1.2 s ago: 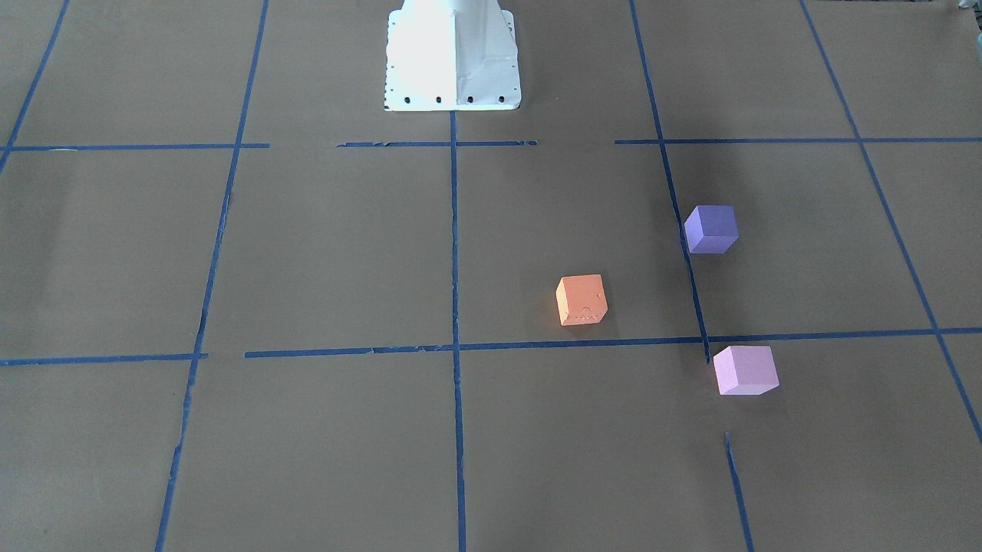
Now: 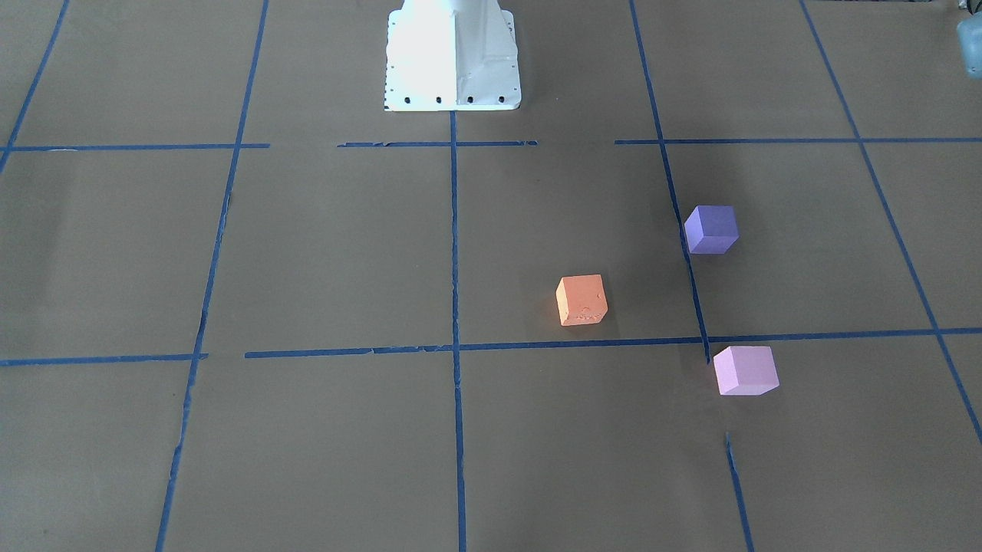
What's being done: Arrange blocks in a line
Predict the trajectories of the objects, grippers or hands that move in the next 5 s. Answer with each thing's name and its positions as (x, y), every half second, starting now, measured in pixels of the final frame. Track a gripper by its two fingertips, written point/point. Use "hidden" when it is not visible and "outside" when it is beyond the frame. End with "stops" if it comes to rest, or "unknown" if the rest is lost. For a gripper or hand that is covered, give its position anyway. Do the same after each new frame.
orange block: (582, 299) (582, 299) (582, 299) (582, 299) (582, 299) (582, 299) (597, 303) (617, 309) (659, 309) (723, 306) (732, 304)
robot's left gripper: outside (844, 273)/(787, 273) (698, 293)/(643, 298) (626, 290)/(573, 292) (613, 291)/(561, 292) (606, 298)/(555, 302) (599, 296)/(555, 300) (612, 308)/(579, 312) (676, 301)/(644, 302) (736, 303)/(703, 303) (760, 302)/(726, 302)

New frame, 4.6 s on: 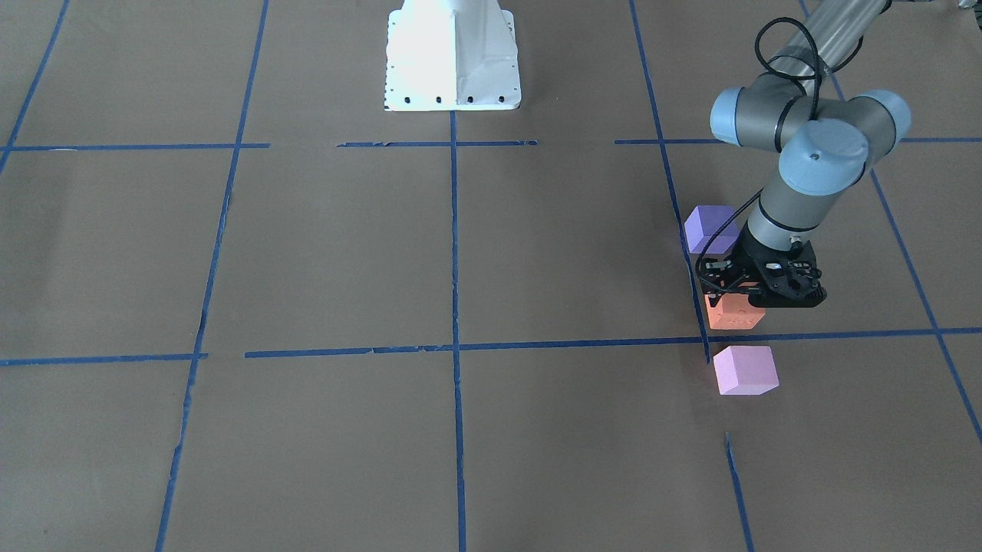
robot's left gripper: (745, 303)/(711, 303) (760, 302)/(726, 302) (750, 297)/(716, 296) (762, 292)/(708, 291) (814, 305)/(757, 307) (952, 295)/(887, 298) outside outside outside outside outside

